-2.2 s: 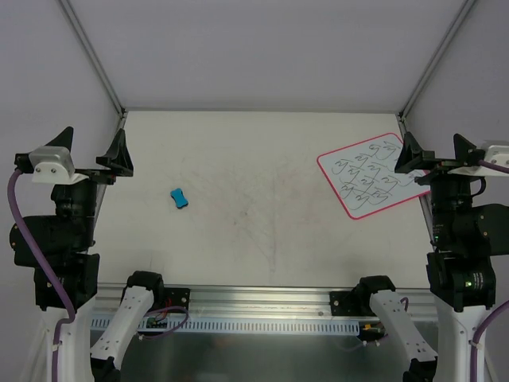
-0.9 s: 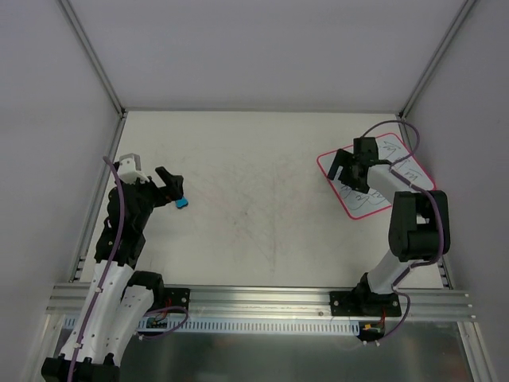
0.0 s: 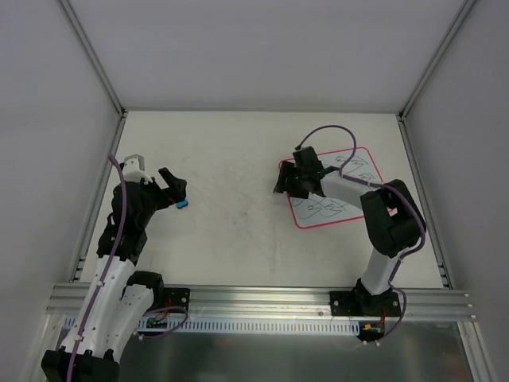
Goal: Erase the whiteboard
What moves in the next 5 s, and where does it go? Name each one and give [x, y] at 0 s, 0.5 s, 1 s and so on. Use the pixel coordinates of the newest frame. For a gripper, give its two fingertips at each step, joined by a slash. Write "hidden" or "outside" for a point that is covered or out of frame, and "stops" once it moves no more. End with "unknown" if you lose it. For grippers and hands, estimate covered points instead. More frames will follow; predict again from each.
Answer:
pink-framed whiteboard: [334, 187] [304, 199] [288, 206] [286, 206] [276, 207] [268, 209] [268, 209] [268, 209] [267, 209] [265, 210] [259, 211]
blue eraser: [179, 198] [179, 198] [179, 198] [179, 198] [179, 198] [179, 198] [178, 198] [202, 190] [222, 184] [245, 194] [236, 193]
robot's left gripper: [158, 187]/[184, 180] [160, 191]/[186, 184] [159, 196]/[184, 187] [161, 201]/[186, 192] [167, 194]/[192, 185] [169, 201]/[189, 193] [175, 201]/[182, 198] [199, 189]/[203, 188] [222, 186]/[226, 186] [244, 193]/[248, 194] [246, 202]/[250, 203]
robot's right gripper: [275, 191]/[290, 195] [235, 199]/[252, 198] [331, 188]/[344, 194] [334, 202]/[339, 204] [326, 210]/[328, 210] [319, 214]/[321, 215] [319, 214]/[321, 215] [319, 214]/[321, 215] [318, 215]/[319, 215] [316, 215]/[317, 216] [308, 217]/[310, 217]

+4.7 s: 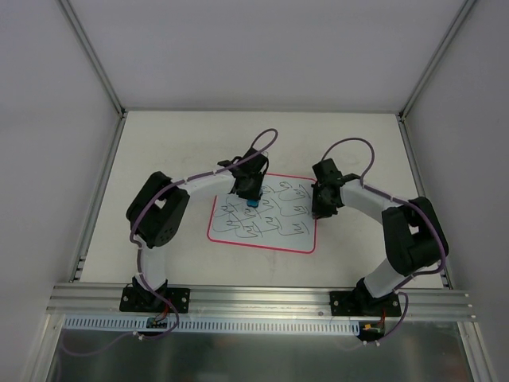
pink-framed whiteboard: [264, 211] [257, 211] [254, 211] [254, 210] [254, 210] [253, 210] [252, 210] [250, 209] stops
blue eraser: [254, 198] [228, 191] [218, 184] [237, 185] [229, 192] [214, 197] [247, 210] [229, 214] [202, 214] [198, 214] [196, 213]
robot's left gripper: [253, 201]/[257, 202] [236, 198]/[240, 198] [212, 183]/[216, 184] [245, 187]/[248, 188] [235, 192]/[238, 193] [210, 199]/[214, 200] [254, 213]/[258, 215] [236, 214]/[240, 214] [199, 216]/[202, 216] [209, 213]/[212, 213] [236, 210]/[240, 211]
robot's right gripper: [314, 216]/[316, 217] [306, 217]/[307, 217] [306, 217]/[307, 217] [306, 217]/[307, 217] [306, 217]/[307, 217] [304, 216]/[306, 217] [304, 216]/[305, 217] [301, 215]/[301, 215] stops

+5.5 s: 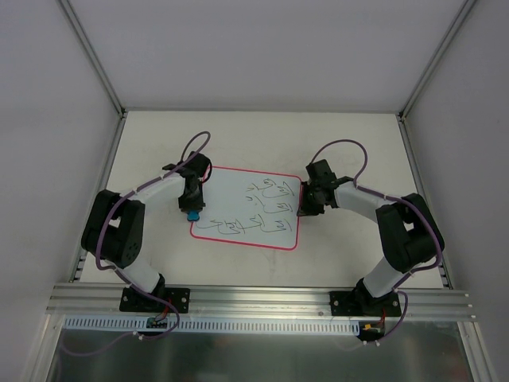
blue eraser: [193, 212] [198, 210] [204, 208] [202, 206] [191, 212] [187, 220] [191, 221] [193, 209] [192, 212] [190, 219] [207, 222]
robot's left gripper: [191, 212]/[195, 211] [194, 213]/[198, 213] [227, 215]/[231, 216] [200, 206]/[203, 206] [189, 210]/[193, 209] [185, 220]/[189, 220] [188, 221]/[192, 221] [190, 209]/[194, 209] [190, 206]/[194, 206] [187, 219]/[191, 219] [202, 223]/[206, 224]

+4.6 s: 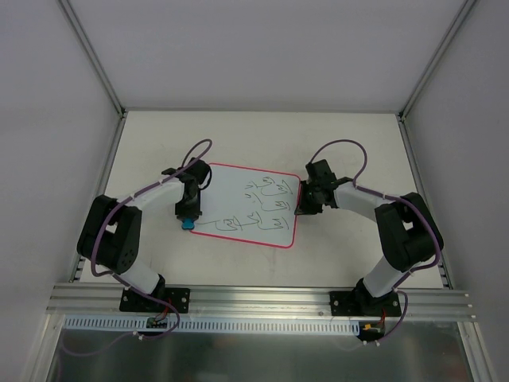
blue eraser: [189, 220] [210, 223] [236, 223] [194, 214] [181, 214] [184, 209] [187, 209] [190, 204] [191, 203] [193, 217] [218, 219]
robot's left gripper: [186, 220]/[190, 220] [209, 223]/[213, 224] [233, 222]/[237, 223] [191, 215]/[195, 215] [178, 212]/[182, 213] [184, 210]/[188, 210] [185, 213]/[189, 213] [188, 203]/[192, 204] [187, 203]/[191, 203] [188, 217]/[192, 218] [209, 212]/[213, 213]

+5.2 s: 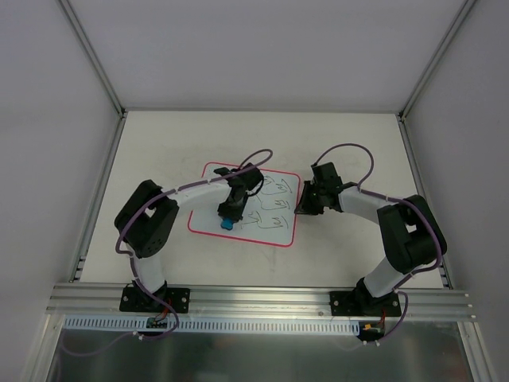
pink-framed whiteboard: [245, 204] [246, 204] [246, 205] [246, 205] [246, 205] [246, 205] [246, 205] [246, 205] [251, 204] [258, 204] [262, 202]
blue eraser: [229, 220] [245, 225] [254, 226] [254, 226] [254, 226] [254, 226] [254, 226] [255, 226] [259, 225] [260, 224] [280, 218]
robot's left gripper: [229, 221]/[232, 222] [252, 229]/[256, 231] [247, 220]/[264, 226] [210, 188]/[237, 189] [164, 202]/[190, 195] [165, 200]/[192, 193] [168, 201]/[194, 194] [180, 207]/[202, 203] [194, 211]/[204, 210] [207, 216]/[208, 216] [211, 217]/[211, 217]
robot's right gripper: [296, 211]/[297, 212] [297, 211]/[298, 212] [298, 212]/[307, 214] [281, 207]/[303, 208] [249, 217]/[267, 215] [251, 222]/[266, 221] [251, 220]/[263, 220] [254, 221]/[262, 221] [256, 221]/[264, 220] [257, 220]/[264, 218] [283, 211]/[291, 212]

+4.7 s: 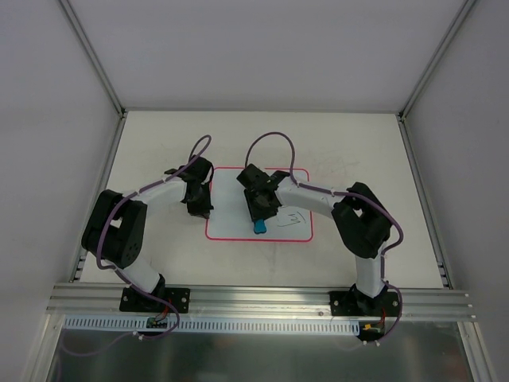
pink-framed whiteboard: [260, 204] [263, 202] [265, 201] [265, 200] [266, 200] [266, 201] [266, 201] [266, 201] [261, 209] [256, 216] [256, 216]
blue eraser: [259, 224] [290, 216] [283, 213] [277, 210] [294, 208] [291, 212] [287, 216] [301, 218] [303, 226] [297, 226] [284, 219]
robot's left gripper: [208, 216]/[208, 216] [212, 217]/[213, 217] [213, 217]/[214, 217] [213, 217]/[214, 217] [214, 217]/[214, 217] [214, 217]/[215, 217] [214, 217]/[215, 217] [214, 218]/[215, 217] [211, 225]/[212, 225] [198, 217]/[212, 214] [199, 209]/[209, 206]
robot's right gripper: [257, 220]/[264, 218] [301, 208]/[309, 209] [281, 208]/[288, 208] [266, 208]/[273, 207] [308, 206]/[315, 208] [290, 212]/[298, 213] [272, 215]/[279, 216] [311, 212]/[317, 215] [301, 219]/[308, 222] [295, 221]/[302, 221] [291, 202]/[297, 203]

